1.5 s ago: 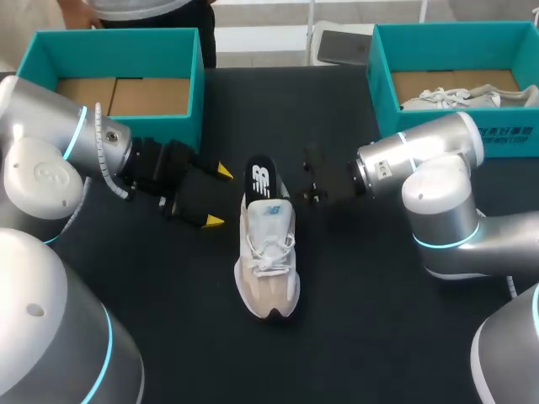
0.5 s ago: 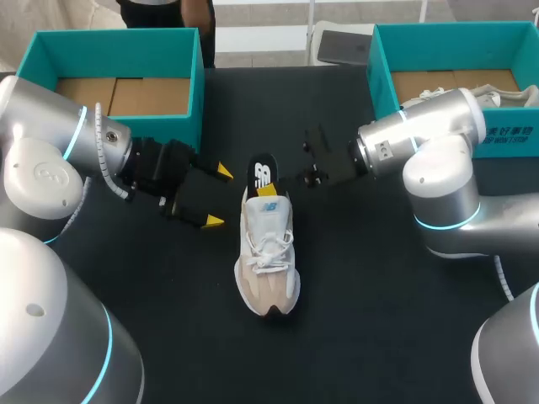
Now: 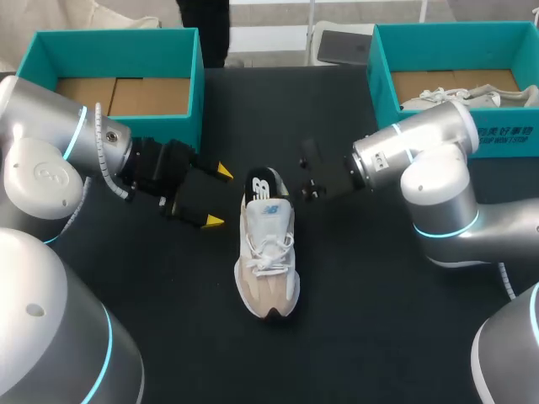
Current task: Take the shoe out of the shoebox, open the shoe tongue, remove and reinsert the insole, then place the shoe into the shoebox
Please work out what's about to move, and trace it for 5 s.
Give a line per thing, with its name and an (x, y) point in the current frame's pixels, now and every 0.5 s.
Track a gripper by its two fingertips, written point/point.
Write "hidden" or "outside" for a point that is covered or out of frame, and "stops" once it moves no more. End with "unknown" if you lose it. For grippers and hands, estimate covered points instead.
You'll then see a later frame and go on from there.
robot's left gripper: (229, 185)/(222, 224) (229, 185)/(222, 224) (229, 185)/(222, 224) (229, 185)/(222, 224) (229, 185)/(222, 224) (229, 185)/(222, 224) (229, 185)/(222, 224) (229, 185)/(222, 224) (214, 172)/(202, 212) (176, 138)/(159, 180) (156, 126)/(138, 169)
robot's right gripper: (258, 216)/(258, 216) (256, 205)/(260, 203) (261, 199)/(262, 199) (255, 219)/(256, 219) (254, 207)/(258, 206) (253, 194)/(257, 192) (248, 155)/(253, 150) (271, 170)/(277, 167) (287, 178)/(287, 178) (283, 176)/(283, 176) (281, 192)/(281, 192)

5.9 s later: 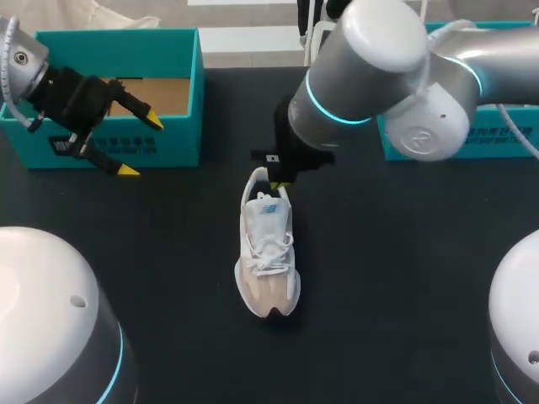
robot's left gripper: (159, 135)/(139, 176) (175, 130)/(157, 172) stops
robot's right gripper: (273, 188)/(273, 188) (265, 203)/(265, 203) (267, 221)/(267, 221) (268, 203)/(268, 203) (263, 210)/(263, 210) (261, 211)/(261, 211) (268, 212)/(268, 212) (259, 223)/(269, 223) (245, 225)/(288, 225) (243, 222)/(288, 221) (254, 222)/(289, 221)

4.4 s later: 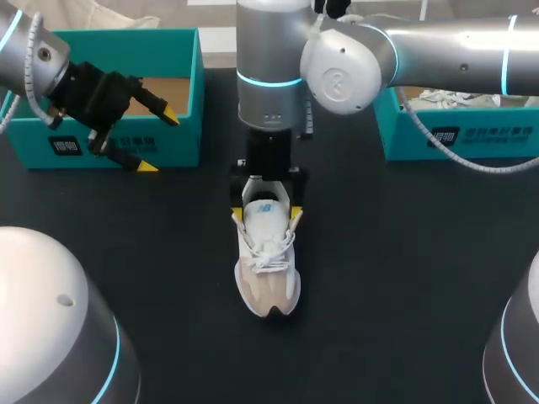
white and beige sneaker: (267, 247) (267, 247) (267, 247) (267, 247) (267, 247) (267, 247) (267, 247) (267, 247) (265, 243) (262, 239) (260, 235)
black insole with white logo: (267, 249) hidden hidden hidden (267, 249) (267, 249) (267, 249) (267, 249) (265, 246) (262, 242) (260, 239)
robot's right gripper: (243, 222)/(288, 221) (249, 221)/(292, 220) (260, 222)/(272, 222) (259, 221)/(273, 221) (265, 207)/(286, 203) (252, 194)/(292, 172) (251, 184)/(274, 151) (255, 194)/(264, 157) (263, 198)/(268, 163) (268, 195)/(270, 184) (268, 182)/(270, 177)

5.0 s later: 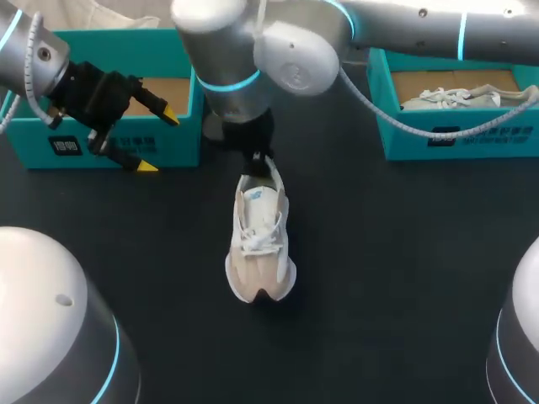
white and beige sneaker: (260, 235) (276, 181) (300, 143) (312, 136) (371, 108) (430, 81) (466, 63) (504, 37) (525, 14) (526, 11) (517, 13)
black insole with white logo: (260, 239) (276, 185) (300, 147) (300, 146) hidden hidden hidden hidden hidden hidden hidden
robot's right gripper: (268, 182)/(270, 177) (279, 119)/(280, 113) (302, 73)/(303, 67) (306, 74)/(308, 68) (380, 39)/(380, 33) (443, 19)/(442, 14) (444, 19)/(443, 14) (482, 1)/outside outside outside outside

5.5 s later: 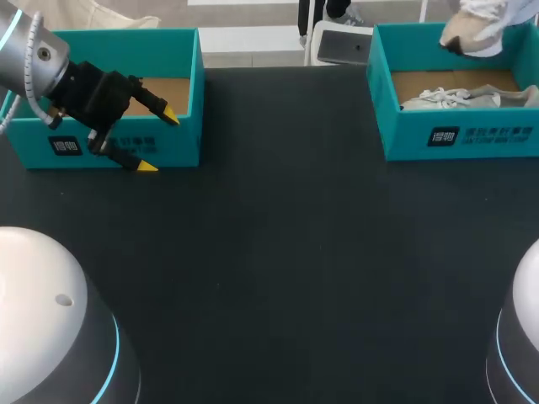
white and beige sneaker: (500, 10) (478, 9) (470, 6) (467, 20) (468, 39) (467, 51) (462, 59) (456, 68) stops
robot's right gripper: outside outside outside (537, 14)/outside (537, 37)/outside (530, 49)/(536, 48) (522, 57)/(528, 57) (515, 69)/(520, 68) (511, 78)/(517, 77) (499, 70)/(527, 67) (484, 46)/(522, 46)

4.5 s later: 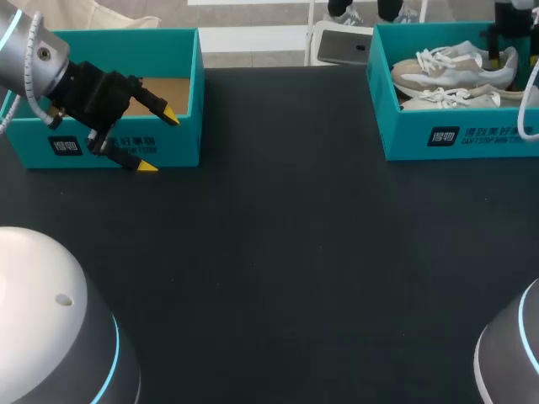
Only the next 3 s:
robot's left gripper: (175, 130)/(156, 172) (175, 130)/(156, 172) (175, 130)/(156, 172) (173, 128)/(158, 169) (173, 93)/(179, 131) (134, 70)/(160, 98) (118, 72)/(159, 86)
robot's right gripper: (499, 70)/(527, 67) (484, 46)/(522, 46) (483, 35)/(525, 38) (484, 40)/(526, 43) (475, 48)/(519, 53) (475, 62)/(520, 65) (478, 72)/(524, 77)

